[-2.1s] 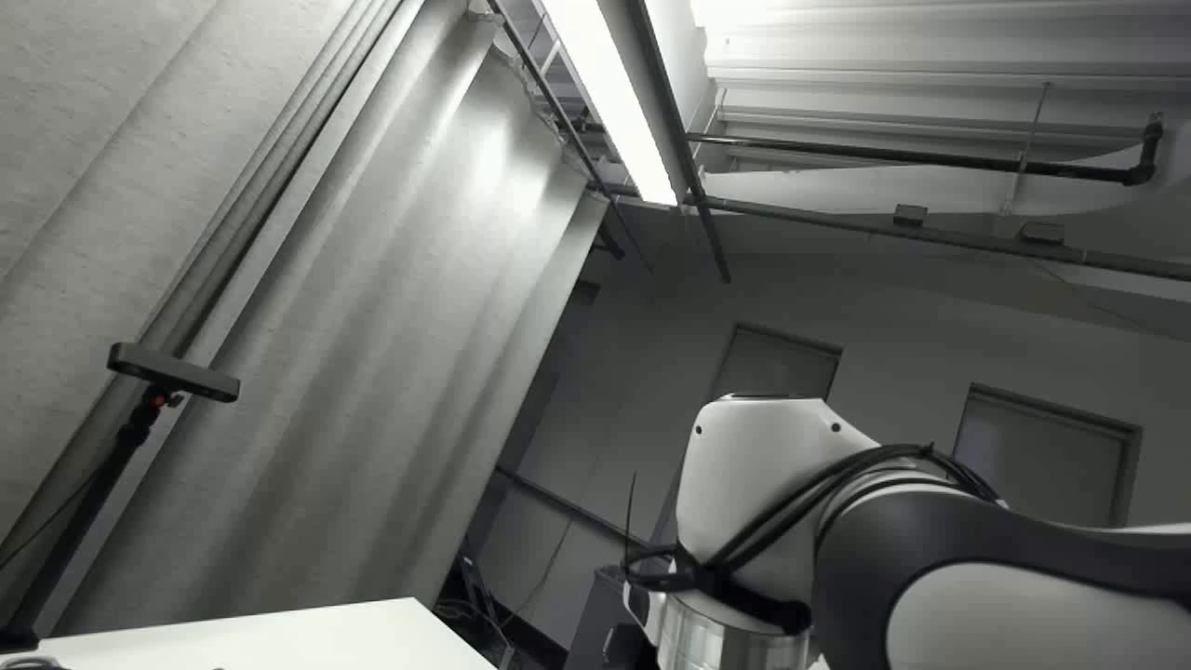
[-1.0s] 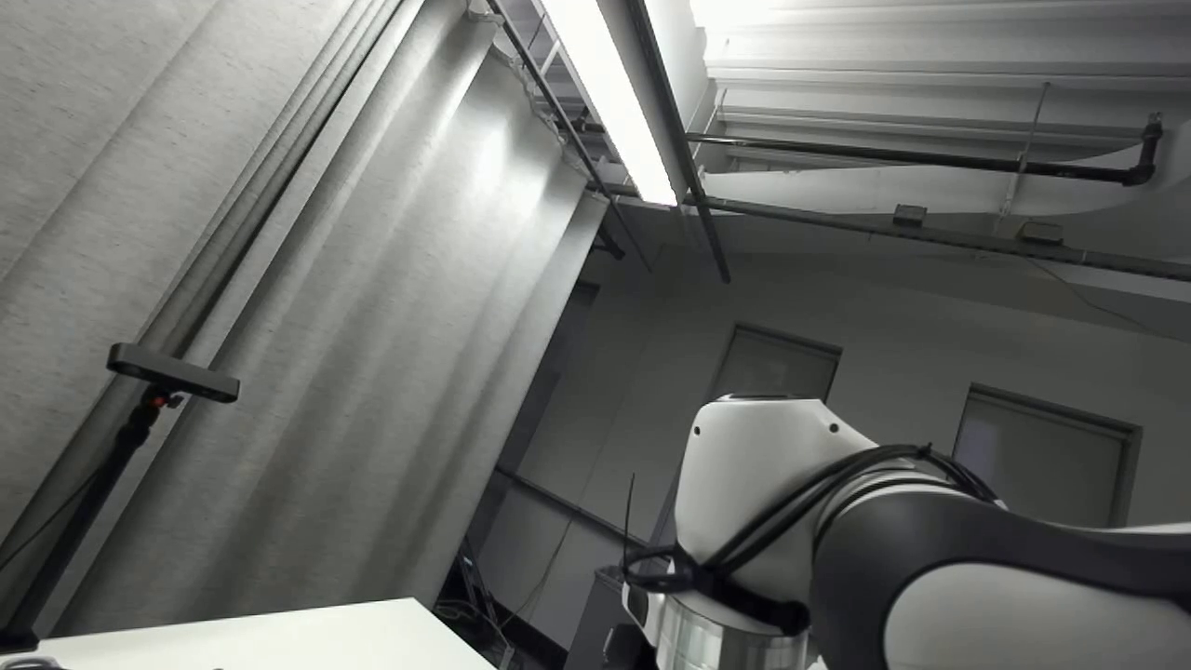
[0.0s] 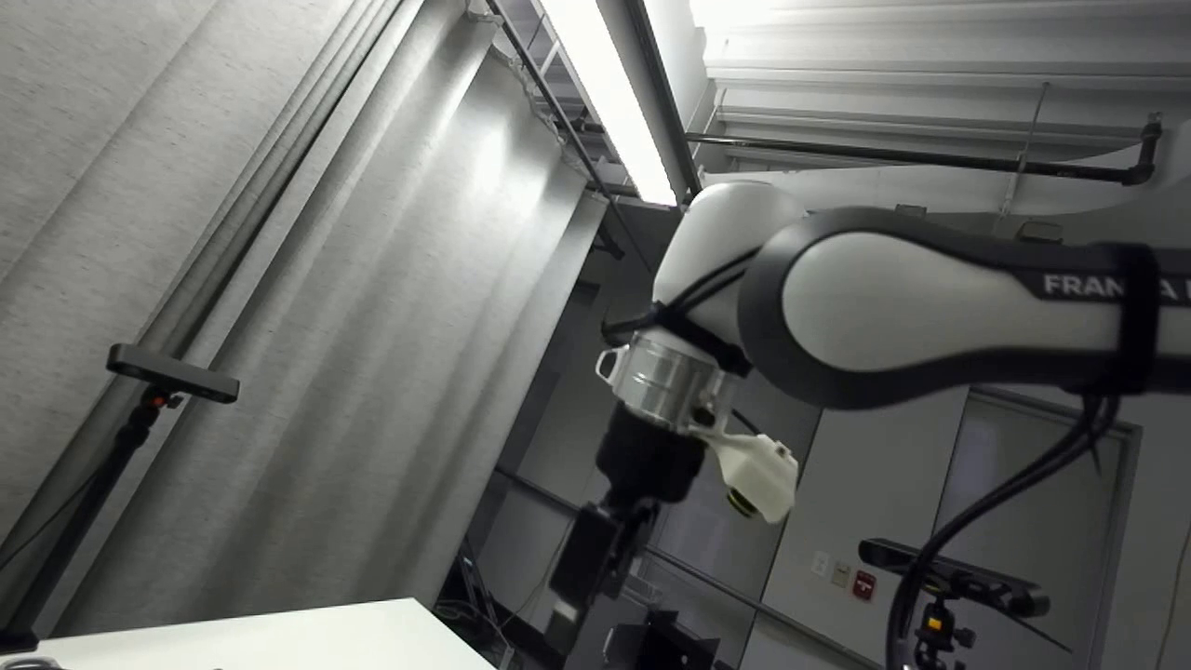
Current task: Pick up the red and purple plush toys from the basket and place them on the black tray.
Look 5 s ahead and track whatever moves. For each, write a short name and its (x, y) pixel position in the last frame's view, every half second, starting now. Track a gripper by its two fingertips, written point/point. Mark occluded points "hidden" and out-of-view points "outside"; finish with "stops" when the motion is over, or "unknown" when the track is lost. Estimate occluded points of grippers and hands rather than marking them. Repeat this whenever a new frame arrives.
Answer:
gripper: (608, 593)/(564, 641) (563, 543)/(510, 574) (565, 555)/(511, 588) (545, 641)/outside outside outside outside outside outside outside outside

